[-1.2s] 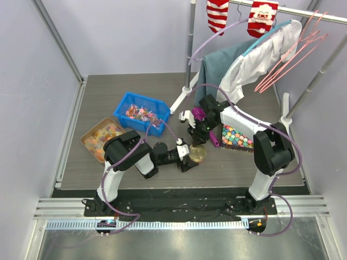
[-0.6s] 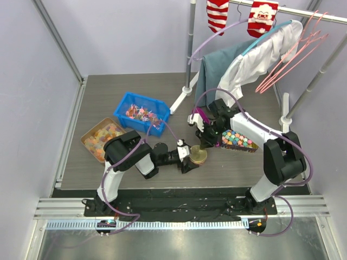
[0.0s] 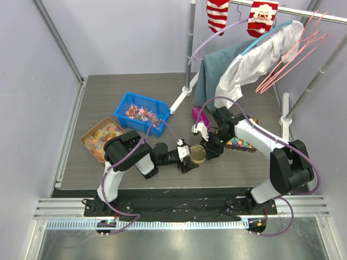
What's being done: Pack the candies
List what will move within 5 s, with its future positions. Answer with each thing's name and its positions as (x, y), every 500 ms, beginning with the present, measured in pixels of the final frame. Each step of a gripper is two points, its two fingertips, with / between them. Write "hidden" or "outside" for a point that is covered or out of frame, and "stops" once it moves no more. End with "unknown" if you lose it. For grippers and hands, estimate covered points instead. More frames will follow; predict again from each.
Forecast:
robot's left gripper: (194, 149)/(198, 164) (193, 147)/(198, 162) (193, 147)/(198, 162) (193, 147)/(198, 162) (193, 147)/(198, 162) (194, 148)/(198, 163) (194, 148)/(199, 163) (194, 146)/(198, 162) (192, 144)/(197, 162) (189, 142)/(195, 160) (177, 149)/(181, 167)
robot's right gripper: (207, 159)/(207, 157) (204, 159)/(204, 157) (195, 155)/(195, 153) (191, 146)/(192, 143) (193, 145)/(193, 142) (198, 145)/(198, 143) (202, 147)/(202, 145) (206, 150)/(207, 146) (206, 149)/(208, 141) (205, 151)/(208, 139) (205, 153)/(209, 137)

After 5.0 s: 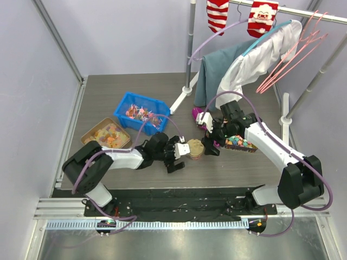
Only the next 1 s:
robot's left gripper: (179, 149)/(183, 167) (160, 119)/(168, 138) (118, 97)/(136, 108)
robot's right gripper: (205, 153)/(209, 137) (204, 146)/(211, 130) (215, 121)/(231, 104)

